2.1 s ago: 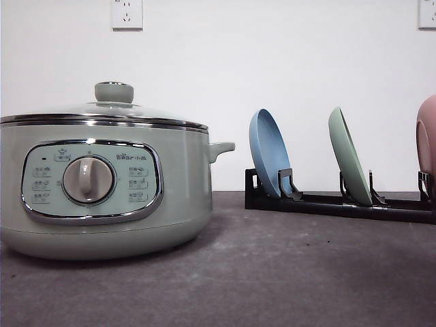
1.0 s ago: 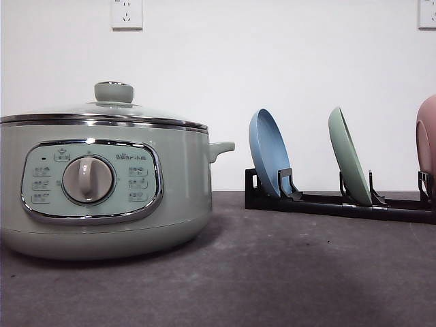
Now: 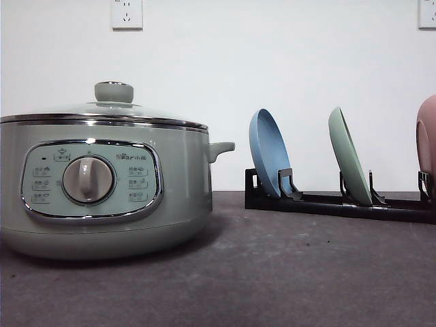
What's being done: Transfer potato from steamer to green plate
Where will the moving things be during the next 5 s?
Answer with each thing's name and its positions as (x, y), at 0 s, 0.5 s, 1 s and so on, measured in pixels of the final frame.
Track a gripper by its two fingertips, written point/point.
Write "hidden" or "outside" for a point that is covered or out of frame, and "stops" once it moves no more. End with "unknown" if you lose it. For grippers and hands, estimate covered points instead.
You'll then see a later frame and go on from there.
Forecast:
green plate: (351, 157) (351, 157) (351, 157) (351, 157) (351, 157) (350, 154) (348, 143) (355, 110) (379, 41) (380, 74) (364, 170)
robot's left gripper: outside (6, 9)/outside stops
robot's right gripper: outside outside outside (335, 3)/(366, 22) (315, 81)/(342, 92) (320, 118)/(331, 122) (324, 120)/(324, 120) (320, 53)/(320, 53) outside (331, 32)/(331, 32) (323, 172)/(323, 172)

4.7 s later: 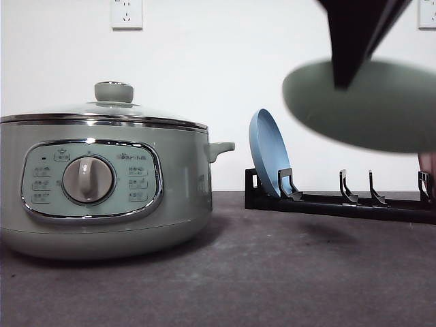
green plate: (375, 106) (357, 213) (345, 259) stops
robot's left gripper: (6, 9)/outside (6, 9)/outside (6, 9)/outside (6, 9)/outside (35, 17)/outside (79, 45)/(116, 14) (114, 78)/(152, 62) (128, 114)/(164, 104) (127, 127)/(152, 121) (133, 125)/(148, 122) (140, 122)/(140, 122)
robot's right gripper: (329, 91)/(330, 91) (310, 219)/(310, 219) outside/(315, 302) (288, 261)/(307, 234) (249, 7)/(277, 26) outside stops

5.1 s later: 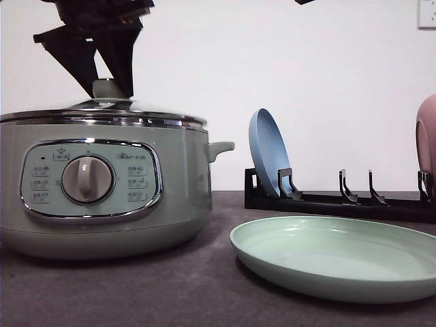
glass steamer lid: (104, 107) (37, 53) (5, 44) (0, 46) (0, 46) (0, 45) (0, 43) (0, 41) (3, 38) (11, 33) (28, 29)
orange-brown potato: hidden hidden hidden hidden hidden hidden hidden hidden (137, 89) hidden (347, 0)
robot's left gripper: (138, 120)/(138, 120) (78, 56)/(78, 56) outside outside outside outside outside outside outside (27, 36)/(27, 36) (59, 31)/(59, 31)
robot's right gripper: outside outside outside/(225, 9) (101, 49)/(139, 79) (89, 141)/(133, 151) (78, 167)/(124, 175) (86, 179)/(120, 183) (95, 175)/(109, 177) (147, 37)/(158, 40) outside outside

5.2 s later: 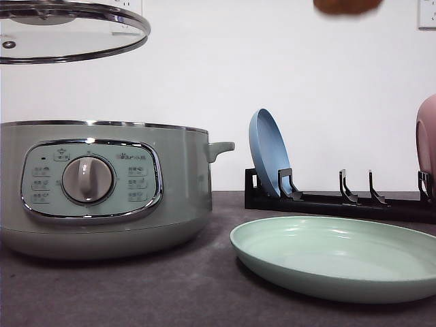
glass steamer lid: (38, 27) (50, 25) (57, 24) (70, 29) (95, 66) (106, 98) (105, 105) (105, 109) stops
orange-brown potato: (347, 0) (340, 146) (341, 228) (337, 237) stops
robot's left gripper: (68, 29)/(68, 29) (82, 26)/(82, 26) (86, 25)/(86, 25) (98, 21)/(98, 21) (128, 69)/(128, 69) (142, 99)/(142, 99) (142, 114)/(142, 114) (141, 116)/(141, 116) (143, 123)/(144, 123) (130, 123)/(159, 117) (108, 41)/(137, 23)
robot's right gripper: outside (315, 135)/(325, 139) (322, 232)/(337, 236) (306, 229)/(357, 243) (316, 122)/(363, 142) (333, 58)/(378, 81) (333, 58)/(379, 81) (334, 58)/(380, 81) (334, 58)/(380, 81) (329, 56)/(374, 80) (301, 27)/(337, 70)

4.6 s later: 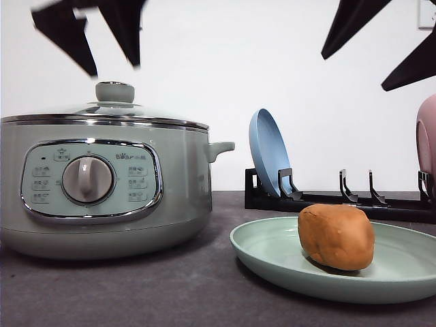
robot's left gripper: (128, 110)/(157, 102) (104, 24)/(129, 5) outside outside outside outside outside outside stops
robot's right gripper: (326, 54)/(370, 80) (296, 18)/(329, 64) (311, 38)/(311, 38) (311, 38)/(311, 38) (311, 38)/(311, 38) (310, 37)/(310, 37) (310, 37)/(310, 37) (310, 37)/(310, 37) (310, 37)/(310, 37) (365, 5)/(366, 5) outside

